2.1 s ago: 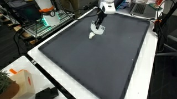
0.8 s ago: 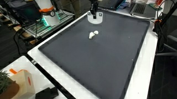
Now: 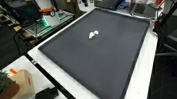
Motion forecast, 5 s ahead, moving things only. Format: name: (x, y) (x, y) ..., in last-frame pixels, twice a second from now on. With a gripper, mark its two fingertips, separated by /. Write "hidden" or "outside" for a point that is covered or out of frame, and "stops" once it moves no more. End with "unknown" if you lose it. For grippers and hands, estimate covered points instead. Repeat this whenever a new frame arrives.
white plastic dough scraper: (86, 5) (83, 1) hidden hidden hidden hidden hidden hidden hidden hidden hidden
gripper: (86, 6)/(86, 6) (83, 1)/(83, 1) outside outside (76, 4)/outside outside (83, 1)/outside (83, 12)/(89, 8) (85, 19)/(91, 14) (90, 22)/(96, 17) (91, 30)/(97, 25)

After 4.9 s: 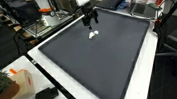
gripper: (92, 29)/(97, 23) (89, 35)/(94, 29) (90, 34)/(94, 29) (92, 33)/(95, 27) (89, 33)/(94, 27) (92, 27)/(96, 22) (93, 26)/(98, 20) (96, 25)/(101, 20) (99, 24)/(104, 20) (100, 24)/(105, 19) (100, 25)/(104, 20)

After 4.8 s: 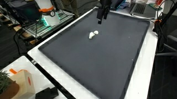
gripper: (100, 24)/(105, 19) (100, 25)/(105, 20) (101, 26)/(107, 21) (100, 32)/(106, 27) (97, 33)/(104, 28) (97, 33)/(104, 29) (92, 38)/(102, 34) (88, 42)/(100, 38) (90, 42)/(101, 39) (89, 45)/(100, 42) (87, 42)/(99, 39)

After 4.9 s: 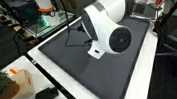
gripper: (88, 42)/(99, 40) (85, 38)/(96, 35) (86, 39)/(97, 34) (87, 38)/(96, 29) (87, 35)/(96, 27) (88, 33)/(97, 26) (84, 24)/(93, 17) (87, 20)/(95, 13) (85, 7)/outside (83, 8)/(93, 1) (73, 0)/outside

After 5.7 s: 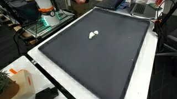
white plastic dough scraper: hidden hidden hidden hidden hidden (87, 4) (88, 5) (89, 13) (91, 24) (89, 27) (87, 27)
gripper: outside outside outside outside outside (86, 3)/(86, 3) (87, 4)/(88, 3) (91, 10)/(91, 10) (91, 24)/(91, 24) (89, 26)/(89, 26) (86, 27)/(86, 27)

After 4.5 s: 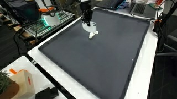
white plastic dough scraper: (89, 27) (87, 27) (89, 26) (90, 28) (90, 30) (90, 31) (90, 32) (91, 32) (91, 31) (88, 28) (84, 16)
gripper: (89, 26)/(89, 26) (86, 27)/(86, 27) (90, 25)/(90, 25) (92, 28)/(92, 28) (89, 31)/(89, 31) (90, 31)/(90, 31) (89, 33)/(90, 33) (91, 32)/(91, 32) (92, 32)/(92, 31) (87, 29)/(87, 29) (84, 17)/(84, 16)

